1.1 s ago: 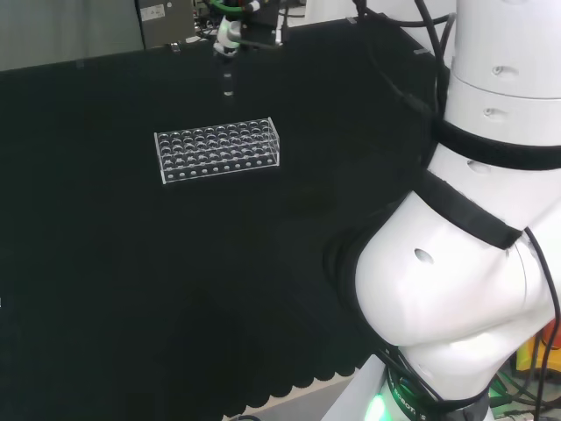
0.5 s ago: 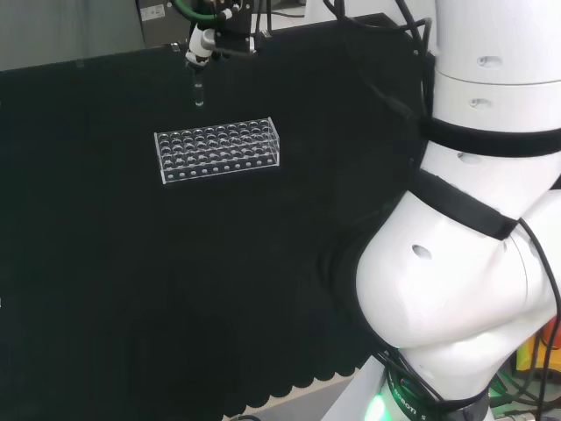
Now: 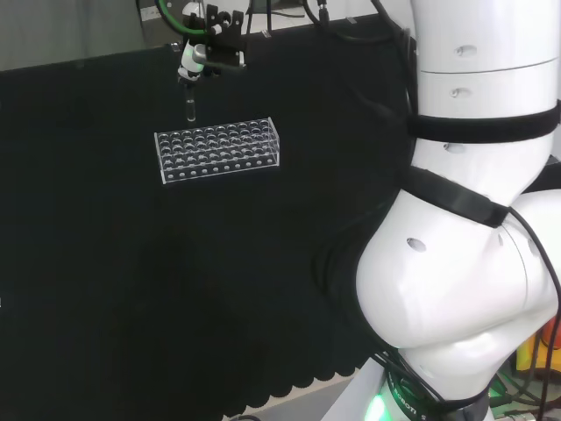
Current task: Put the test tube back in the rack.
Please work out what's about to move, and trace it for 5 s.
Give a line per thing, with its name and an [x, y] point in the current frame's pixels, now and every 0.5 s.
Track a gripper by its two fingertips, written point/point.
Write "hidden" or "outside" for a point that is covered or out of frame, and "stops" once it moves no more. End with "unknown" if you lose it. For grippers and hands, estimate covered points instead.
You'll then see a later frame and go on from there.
clear glass test tube: [189, 93] [186, 103] [190, 106] [195, 107] [186, 113] [181, 111] [184, 113] [187, 115] [188, 115] [188, 117] [184, 119]
robot gripper: [187, 85]/[191, 78] [183, 94]/[188, 87] [187, 96]/[191, 89] [191, 96]/[195, 89] [182, 102]/[188, 95] [177, 99]/[182, 92] [181, 102]/[186, 95] [184, 103]/[188, 96] [185, 103]/[189, 96] [185, 104]/[189, 97] [180, 106]/[185, 99]

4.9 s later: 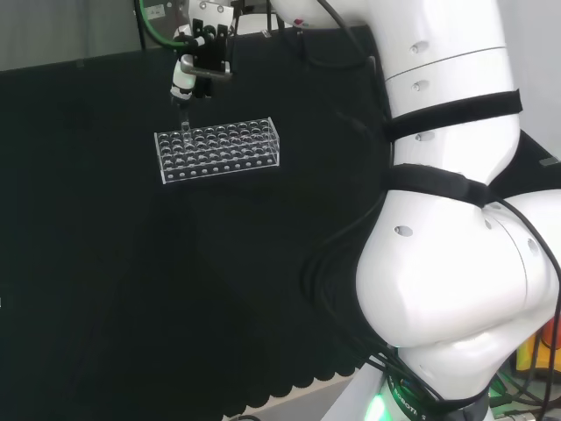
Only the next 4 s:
clear glass test tube: [184, 118] [184, 122] [185, 127] [186, 129] [186, 131] [184, 137] [183, 147] [181, 144] [180, 142]
robot gripper: [180, 105]/[185, 98] [179, 109]/[184, 102] [181, 116]/[186, 109] [184, 118]/[189, 111] [183, 121]/[188, 113] [178, 127]/[184, 120] [178, 141]/[184, 134] [176, 134]/[183, 126] [175, 118]/[183, 110]

